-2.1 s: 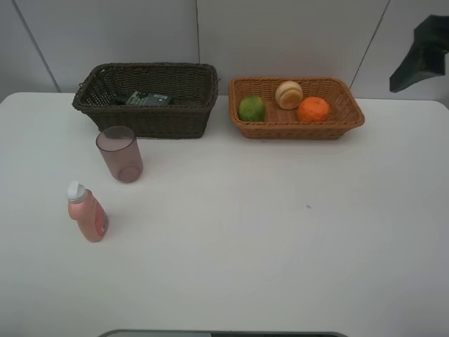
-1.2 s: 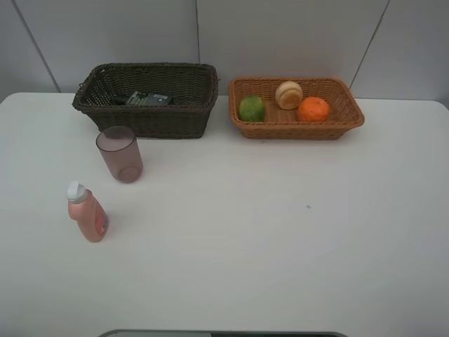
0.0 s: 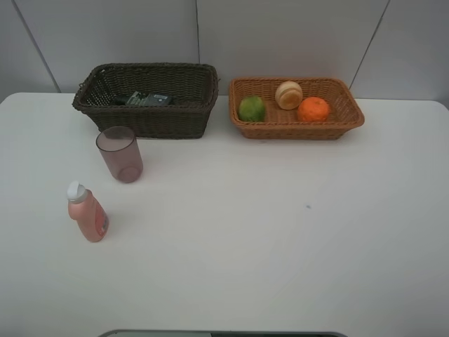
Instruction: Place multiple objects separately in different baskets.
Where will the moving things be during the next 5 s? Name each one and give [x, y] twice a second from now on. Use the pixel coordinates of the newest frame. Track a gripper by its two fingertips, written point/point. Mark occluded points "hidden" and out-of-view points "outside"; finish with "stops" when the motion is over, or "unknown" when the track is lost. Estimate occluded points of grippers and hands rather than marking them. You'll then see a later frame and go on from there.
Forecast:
left gripper: outside outside outside outside outside outside outside [63, 181]/[1, 174] [87, 200]/[31, 190] [98, 211]/[45, 201] [105, 220]/[55, 210]

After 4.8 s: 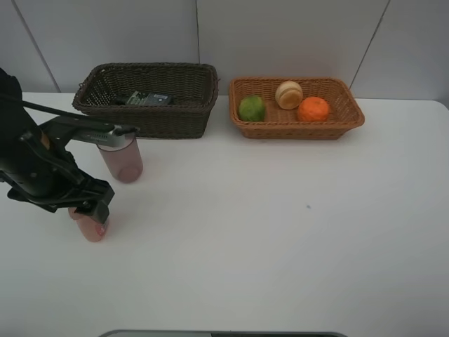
pink bottle with white cap: [88, 213] [88, 213] [88, 213] [88, 213] [88, 213] [88, 213] [87, 207] [84, 158] [118, 73] [165, 76] [180, 85]
left gripper: [103, 223]/[53, 212] [110, 213]/[59, 207] [112, 208]/[61, 204] [111, 213]/[65, 210] [102, 213]/[73, 210] [100, 213]/[76, 210] [99, 207]/[74, 204] [98, 157]/[71, 152] [130, 72]/[105, 67] [173, 77]/[153, 73] [187, 86]/[170, 83]

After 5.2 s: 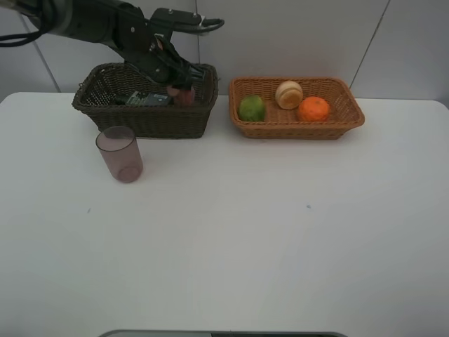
translucent purple cup: [120, 154] [120, 154] [120, 154] [120, 154] [120, 154] [120, 154] [120, 155] [119, 156] [118, 157] [116, 155] [116, 128]
left gripper: [188, 90]/[171, 86] [189, 95]/[171, 92] [170, 113]/[144, 105] [152, 130]/[116, 118] [138, 145]/[94, 130] [145, 154]/[102, 139] [152, 167]/[111, 151] [149, 173]/[118, 160] [138, 167]/[128, 163] [137, 167]/[127, 162] [138, 141]/[128, 136]

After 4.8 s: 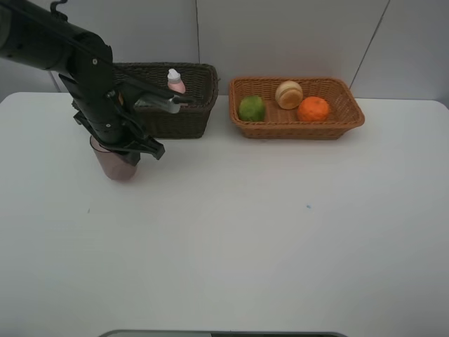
translucent purple cup: [114, 153] [120, 92] [128, 42] [126, 60] [129, 72] [128, 84] [128, 90] stops
left gripper: [134, 166]/[125, 161] [143, 103]/[133, 99] [152, 51]/[141, 48] [148, 68]/[138, 65] [150, 80]/[140, 77] [148, 89]/[139, 86] [152, 93]/[129, 89] [149, 74]/[112, 67] [102, 46]/[51, 38] outside outside

